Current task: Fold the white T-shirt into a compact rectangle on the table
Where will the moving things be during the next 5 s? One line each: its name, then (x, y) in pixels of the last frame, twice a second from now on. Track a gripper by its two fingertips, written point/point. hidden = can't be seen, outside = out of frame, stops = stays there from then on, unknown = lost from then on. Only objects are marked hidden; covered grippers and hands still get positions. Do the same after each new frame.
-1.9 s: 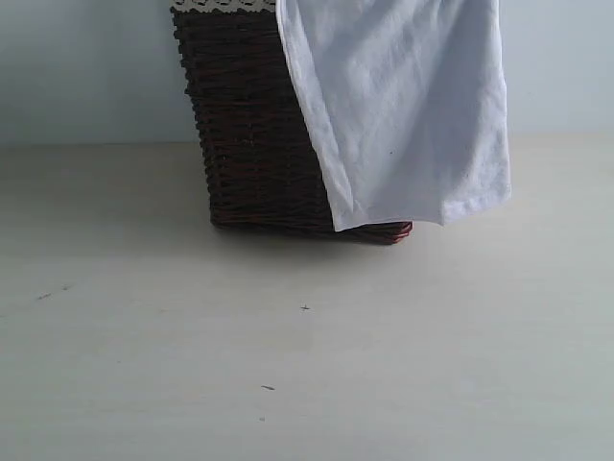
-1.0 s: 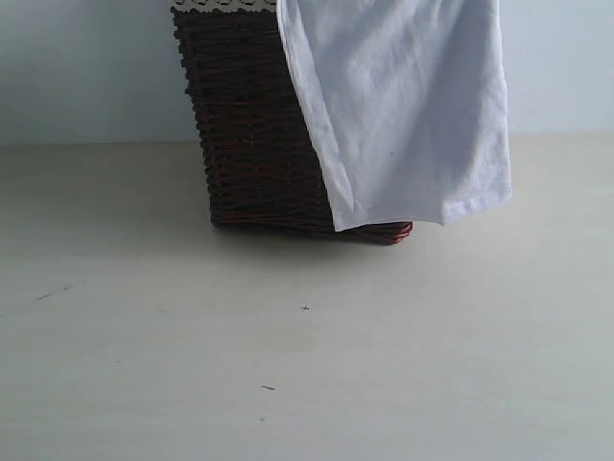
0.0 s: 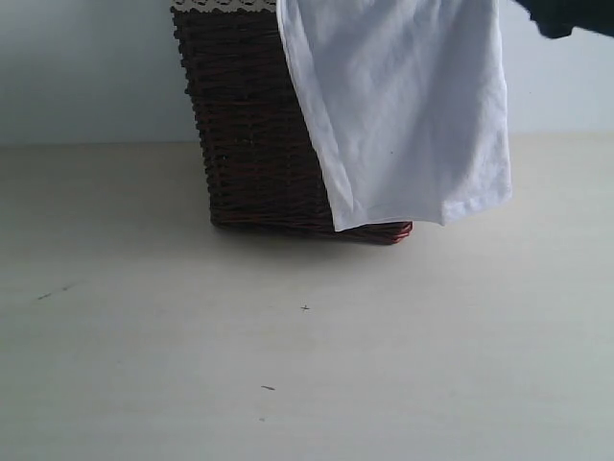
white T-shirt with red lettering: (401, 101) (402, 93) hidden hidden hidden (307, 230) (357, 163) (308, 272) (319, 257) (307, 247) (301, 237)
dark brown wicker basket: (309, 110) (308, 110) (325, 118) (353, 131) (376, 136) hidden (371, 137) (377, 133) (403, 98) (385, 103) (369, 122)
robot's right gripper: outside (461, 31)/(486, 25) outside outside outside outside outside (329, 119)/(330, 118) (386, 100)/(387, 99) (367, 92)/(368, 91) (284, 28)/(285, 28)

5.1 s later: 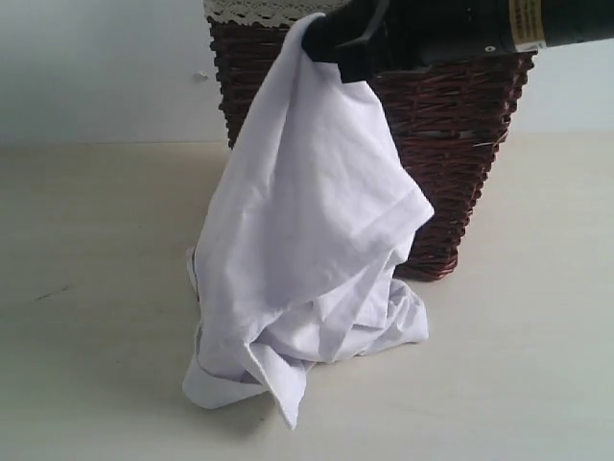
white T-shirt with red lettering: (302, 235) (321, 250) (334, 264) (326, 274) (348, 257) (438, 215) (441, 309) (434, 316) stops
dark brown wicker basket: (366, 130) (384, 121) (397, 112) (392, 105) (386, 103) stops
robot's right gripper: (302, 38)/(304, 38) (434, 104)/(436, 104) (370, 130)/(371, 130) (345, 104)/(346, 103) (348, 94)/(349, 94) (465, 25)/(487, 12) (361, 159)/(403, 131) (378, 198)/(416, 176) (417, 166)/(418, 166) stops

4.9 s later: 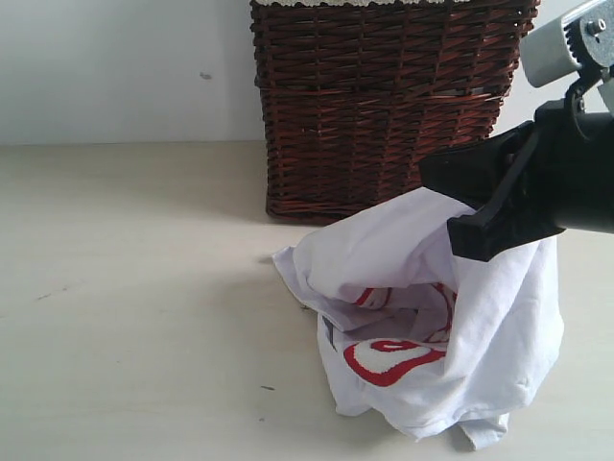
white T-shirt with red lettering: (434, 313) (434, 313) (434, 313) (434, 313) (434, 313) (434, 313) (436, 312) (417, 286) (324, 288) (249, 303) (233, 321)
robot's left gripper: outside (230, 336)/(231, 337) (296, 293)/(339, 328) (305, 279)/(337, 325) (294, 284)/(314, 329) (300, 283)/(302, 327) (335, 310)/(335, 319) (294, 196)/(295, 206) (215, 166)/(218, 176) (94, 233)/(103, 258) (79, 206)/(121, 228)
robot's right gripper: (418, 166)/(418, 166) (414, 169)/(414, 169) (413, 170)/(413, 170) (414, 188)/(415, 188) stops

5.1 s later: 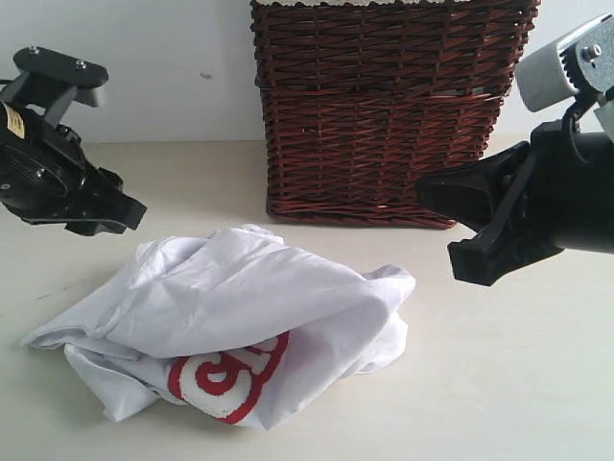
white T-shirt with red lettering: (230, 325) (230, 325) (235, 322) (261, 257) (263, 267) (268, 269) (257, 277) (208, 325) (204, 363) stops
robot's left gripper: (87, 211)/(129, 228) (180, 295)/(213, 328) (232, 292)/(234, 295) (248, 131)/(261, 145) (146, 225)/(180, 224) (114, 331)/(159, 328) (147, 325)/(152, 326) (72, 215)/(82, 217) (51, 272)/(91, 310) (72, 349)/(115, 366) (119, 324)/(149, 335)
robot's right gripper: (413, 188)/(414, 188) (410, 191)/(410, 191) (410, 191)/(410, 191) (410, 192)/(410, 191) (408, 193)/(408, 193) (400, 200)/(401, 199) (400, 200)/(400, 200) (400, 200)/(400, 200) (334, 288)/(342, 262) (311, 340)/(322, 325) (310, 342)/(321, 327)

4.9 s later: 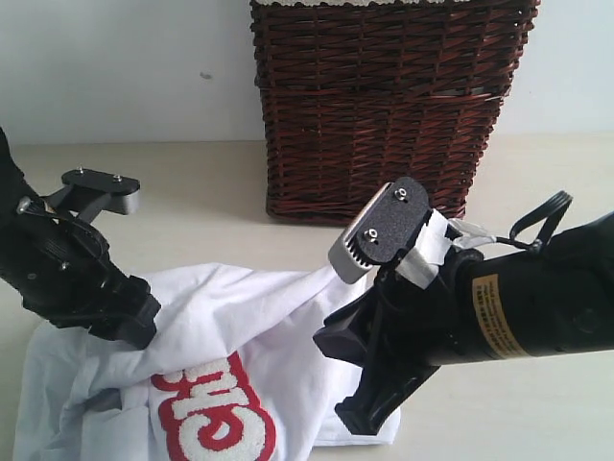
white T-shirt with red lettering: (206, 370) (200, 353) (171, 259) (168, 293) (167, 291) (166, 288) (165, 286) (138, 233) (111, 180) (103, 158) (104, 158)
robot's left gripper: (104, 321)/(153, 340) (139, 245)/(141, 246) (129, 91)/(143, 105) outside/(53, 208) (64, 307)/(111, 311) (78, 266)/(121, 266) (118, 265)/(121, 265) (54, 66)/(58, 66) outside outside outside
robot's right gripper: (312, 340)/(322, 326) (310, 342)/(320, 328) (309, 343)/(319, 329) (308, 344)/(318, 330) (308, 345)/(318, 330) (308, 345)/(318, 331) (307, 346)/(317, 332) (306, 346)/(316, 332) (268, 388)/(293, 339) (183, 349)/(220, 295) (252, 284)/(254, 282)

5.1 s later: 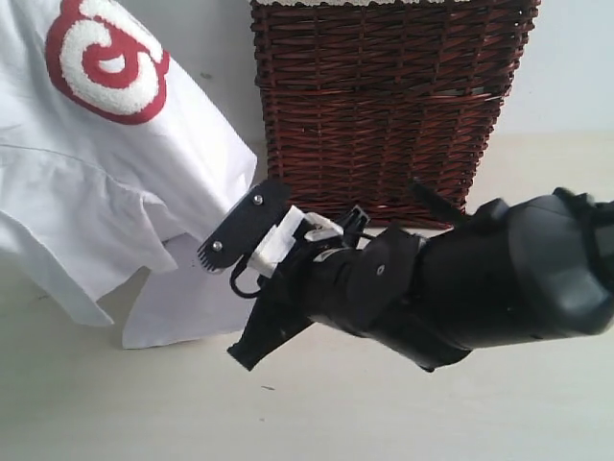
white T-shirt with red lettering: (104, 158) (225, 154) (178, 139) (173, 158) (182, 336) (275, 310) (278, 328) (278, 332) (282, 329) stops
robot's left gripper: outside outside outside outside outside/(59, 343) (10, 245)/(58, 250) (92, 301)/(126, 322) (93, 297)/(127, 317) (96, 291)/(131, 311) (97, 301)/(131, 321) (147, 390)/(167, 425)
robot's right gripper: (268, 271)/(269, 270) (351, 43)/(353, 41) outside (329, 9)/(331, 6) (349, 200)/(355, 187) (422, 147)/(462, 105) (430, 191)/(486, 130) (386, 207)/(434, 172) (453, 274)/(512, 237) (413, 328)/(468, 298) (393, 304)/(447, 271)

